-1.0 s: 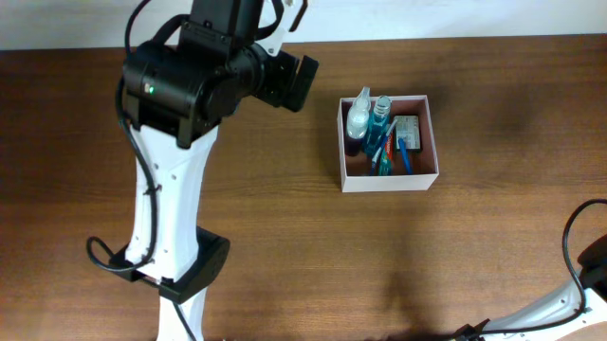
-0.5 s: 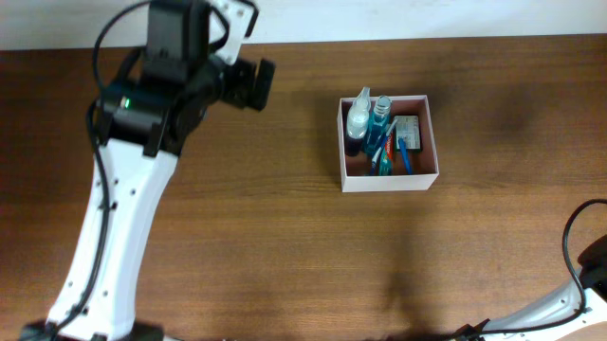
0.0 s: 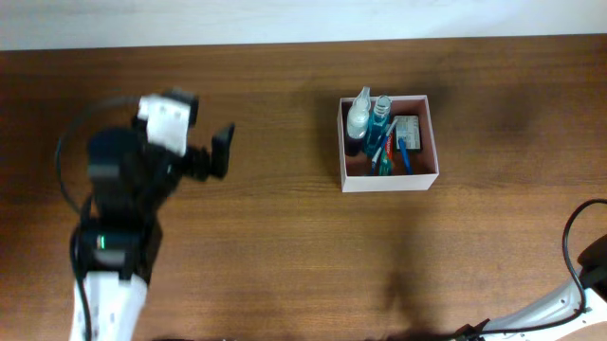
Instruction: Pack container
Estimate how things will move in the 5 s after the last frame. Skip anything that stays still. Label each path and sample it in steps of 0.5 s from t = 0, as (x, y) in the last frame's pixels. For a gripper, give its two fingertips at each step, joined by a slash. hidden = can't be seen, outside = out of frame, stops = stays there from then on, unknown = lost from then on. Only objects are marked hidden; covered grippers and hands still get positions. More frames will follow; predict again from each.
robot's left gripper: (177, 109)/(229, 126) (162, 167)/(217, 180) (140, 193)/(195, 194) (138, 205)/(192, 204) (153, 207)/(206, 211) (166, 214)/(216, 220) stops
robot's right gripper: outside outside outside outside outside outside outside outside outside outside (598, 104)/outside

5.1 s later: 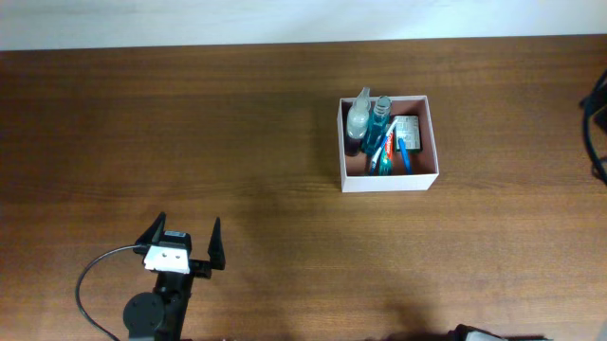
robot's right gripper: outside (528, 112)/(580, 142) (482, 160)/(530, 171) (471, 178)/(527, 183) (458, 189)/(511, 191) (452, 195)/(504, 197) (437, 202)/(485, 202) (423, 211)/(472, 204) stops

